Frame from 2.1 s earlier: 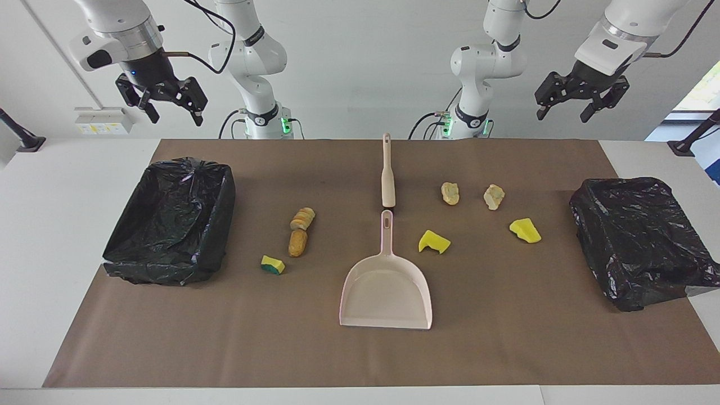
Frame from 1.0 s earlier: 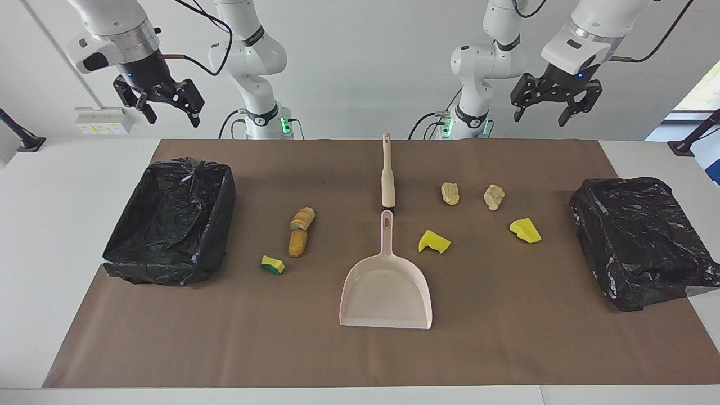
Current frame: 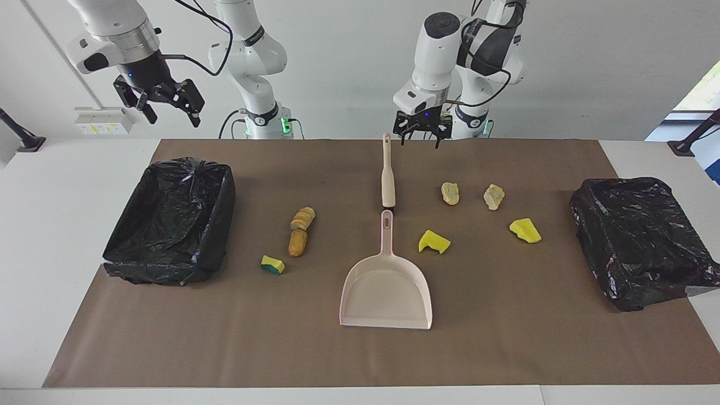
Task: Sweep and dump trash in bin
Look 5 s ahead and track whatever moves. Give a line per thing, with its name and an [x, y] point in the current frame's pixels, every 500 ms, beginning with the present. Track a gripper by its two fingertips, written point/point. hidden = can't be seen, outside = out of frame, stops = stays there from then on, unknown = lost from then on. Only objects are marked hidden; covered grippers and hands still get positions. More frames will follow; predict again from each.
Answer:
beige hand brush: [387, 175] [387, 175] [387, 176] [386, 179] [411, 194] [449, 209] [479, 199] [508, 180] [503, 172] [498, 185] [498, 202]
notched yellow sponge piece: [434, 241] [434, 241] [434, 241] [434, 241] [435, 241] [449, 254] stops
pale bread piece: [494, 197] [494, 197] [494, 197] [494, 197] [494, 197] [494, 197] [494, 197] [494, 197] [494, 199] [494, 207] [487, 224]
robot's left gripper: [403, 144]/[434, 147] [378, 151]/[404, 154] [378, 156]/[400, 159] [385, 159]/[393, 159] [403, 171]/[410, 171] [434, 185]/[442, 184] [464, 180]/[471, 178] [487, 160]/[493, 155] [472, 163]/[476, 156] [471, 179]/[472, 173] [471, 196]/[474, 189]
robot's right gripper: [156, 121]/[196, 125] [156, 121]/[196, 124] [163, 117]/[202, 120] [173, 126]/[213, 128] [231, 168]/[269, 172] [305, 218]/[340, 226] [354, 224]/[386, 231] [372, 229]/[404, 229] [373, 231]/[397, 231] [380, 232]/[391, 232] [360, 230]/[371, 227]

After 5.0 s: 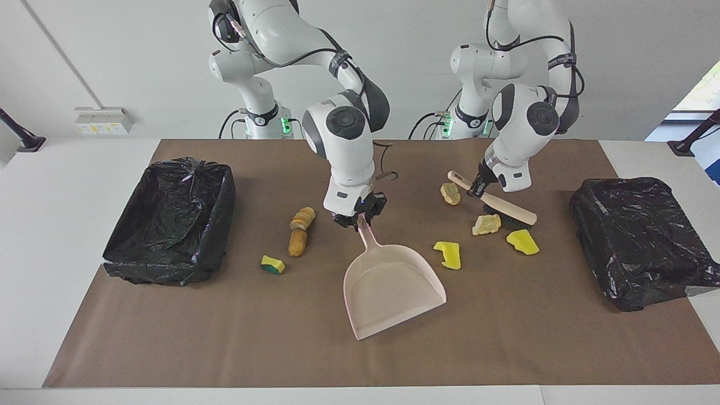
pink dustpan: [390, 282] [377, 237] [371, 214] [370, 215] stops
beige hand brush: [498, 202] [477, 179] [455, 175] [466, 197] [472, 192] [522, 213] [527, 217] [479, 208] [428, 200] [395, 190] [402, 187]
yellow sponge piece: [522, 241] [522, 241] [522, 241] [522, 241] [522, 241] [522, 241] [508, 233] [468, 219] [417, 210] [376, 210] [383, 205]
pale bread piece: [450, 194] [450, 194] [451, 195] [459, 221] [458, 222] [458, 222] [457, 222] [439, 226] [406, 233] stops
pale bread piece: [486, 225] [486, 222] [486, 222] [485, 226] [485, 227] [485, 227] [481, 225] [453, 221] [407, 220] [375, 226] [376, 220]
robot's left gripper: [471, 194]/[474, 188] [449, 166]/[453, 160] [429, 172]/[431, 165] [440, 195]/[442, 188] [445, 182]/[449, 176] [515, 197]/[522, 193] [515, 193]/[523, 192] [463, 182]/[471, 181] [415, 174]/[423, 173] [386, 164]/[394, 165] [394, 160]/[402, 160]
robot's right gripper: [357, 229]/[368, 225] [323, 209]/[328, 201] [324, 201]/[327, 192] [323, 202]/[325, 193] [322, 205]/[325, 196] stops

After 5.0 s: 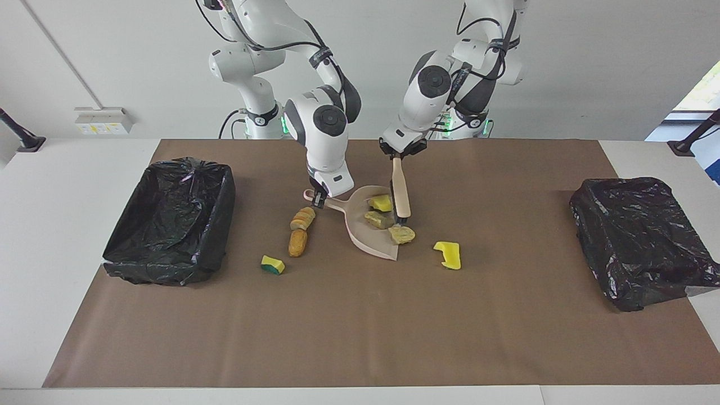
beige hand brush: [399, 185] [431, 209] [420, 218] [385, 199] [382, 197] [385, 188] [410, 195] [490, 242] [474, 250] [434, 233] [403, 213]
notched yellow sponge piece: [449, 254] [449, 254] [449, 254] [449, 254] [449, 254] [449, 254] [449, 254] [449, 254] [436, 245] [416, 230] [390, 212]
yellow sponge piece: [380, 204] [415, 225] [405, 224] [370, 209] [367, 207] [377, 208] [384, 208] [384, 208] [384, 208] [384, 208] [369, 205]
pale bread piece: [402, 234] [402, 234] [398, 234] [370, 230] stops
pale bread piece: [376, 219] [378, 222] [377, 222] [359, 222] stops
robot's left gripper: [392, 158]/[400, 159] [422, 182]/[430, 182] [413, 193]/[420, 193] [379, 175]/[387, 176] [376, 171]/[384, 171] [375, 159]/[383, 160] [400, 168]/[408, 168] [482, 215]/[491, 215] [474, 236]/[483, 237] [435, 208]/[443, 210] [400, 184]/[408, 185]

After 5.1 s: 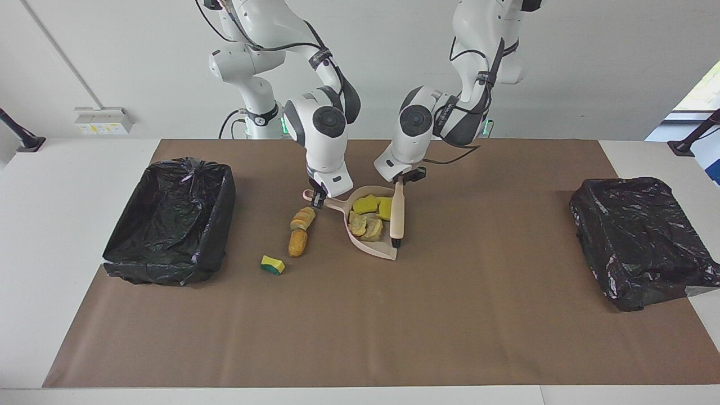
pink dustpan: [368, 219] [368, 219] [368, 219] [365, 221] [347, 224] [293, 219] [186, 199] [116, 188] [106, 191] [104, 190] [91, 186]
beige hand brush: [397, 209] [393, 206] [401, 186] [407, 170] [403, 158] [397, 151] stops
notched yellow sponge piece: [385, 208] [379, 205] [386, 208] [387, 212] [370, 215] [318, 210] [215, 189] [149, 178] [152, 182] [164, 192] [164, 194]
yellow sponge piece: [366, 204] [362, 204] [364, 204] [362, 206] [344, 208] [292, 202] [189, 183] [124, 173] [125, 178] [136, 182] [141, 187]
pale bread piece: [372, 230] [372, 230] [373, 230] [370, 232] [349, 235] [293, 231] [187, 211] [123, 199] [134, 202] [175, 202] [183, 203]
pale bread piece: [358, 223] [358, 224] [358, 224] [354, 226] [334, 229] [277, 224] [169, 205] [104, 193] [112, 199] [140, 202] [164, 219]
robot's left gripper: [395, 182]/[402, 183] [390, 179]/[397, 180] [395, 163]/[403, 164] [405, 144]/[413, 144] [395, 131]/[402, 130] [389, 132]/[396, 132] [389, 136]/[396, 135] [390, 142]/[407, 141] [419, 150]/[450, 149] [478, 133]/[515, 134] [510, 117]/[550, 119]
robot's right gripper: [319, 207]/[322, 198] [319, 207]/[322, 198] [319, 207]/[322, 198] [319, 207]/[322, 198] [300, 211]/[305, 203] [239, 205]/[245, 196] [126, 179]/[134, 170] [45, 161]/[54, 153] [34, 170]/[40, 161] [30, 171]/[36, 161] [15, 167]/[20, 156]

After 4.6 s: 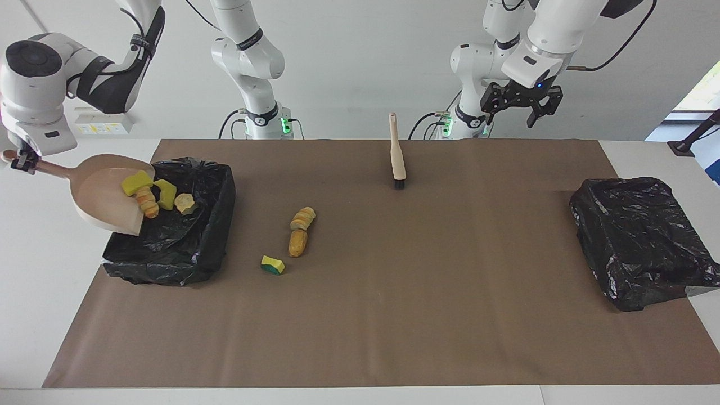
pink dustpan: [103, 190] [88, 184] [91, 168] [168, 189] [207, 219] [265, 246] [332, 260] [384, 263] [408, 267] stops
yellow sponge piece: [137, 182] [142, 188] [146, 200] hidden [146, 200] stops
pale bread piece: [146, 202] [169, 223] [171, 222] hidden [171, 222] stops
robot's left gripper: [488, 124]/[527, 126] [512, 119]/[553, 122] [513, 118]/[554, 121] [515, 120]/[556, 124] [523, 123]/[564, 125] stops
robot's right gripper: [30, 172]/[35, 162] [8, 164]/[13, 153] [7, 140]/[13, 129] [98, 146]/[108, 138] [150, 160]/[163, 155] [244, 186]/[257, 184] [320, 206]/[331, 205] [381, 208]/[391, 207] [394, 219]/[405, 218] [395, 223]/[409, 221] [390, 179]/[421, 177]

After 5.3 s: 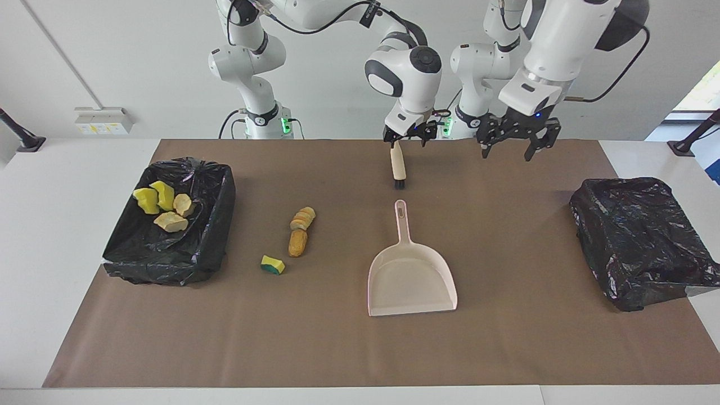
pink dustpan: [411, 272] [411, 272] [411, 272] [411, 272] [417, 265] [427, 253] [423, 228] [405, 212] [391, 206] stops
beige hand brush: [397, 155] [397, 155] [397, 155] [397, 155] [373, 152] [333, 147] [276, 202] [270, 233] [302, 228] [333, 211] [357, 195]
striped croissant piece: [303, 218] [303, 218] [303, 218] [303, 218] [303, 218] [303, 218] [303, 218] [303, 218] [311, 212] [317, 210] [317, 210]
brown bread roll: [297, 242] [297, 242] [297, 242] [297, 242] [297, 242] [297, 242] [297, 242] [297, 242] [319, 233] [353, 218] [385, 202]
yellow and green sponge piece: [272, 264] [272, 264] [272, 264] [272, 264] [272, 264] [272, 264] [272, 264] [274, 265] [303, 255] [340, 234] [375, 212]
robot's left gripper: [489, 154]/[529, 156] [426, 195]/[461, 198] [396, 221]/[428, 224] [391, 229]/[421, 231] [402, 234]/[413, 234] [433, 213]/[444, 216] [450, 190]/[458, 197] [434, 179]/[440, 186] [418, 176]/[423, 183] stops
robot's right gripper: [394, 148]/[422, 147] [383, 125]/[408, 123] [380, 128]/[403, 125] [388, 129]/[396, 128] [379, 123]/[387, 123] [330, 112]/[338, 112] [263, 168]/[272, 168] [248, 207]/[257, 207] [294, 195]/[302, 194] [329, 182]/[337, 180] [353, 164]/[360, 161]

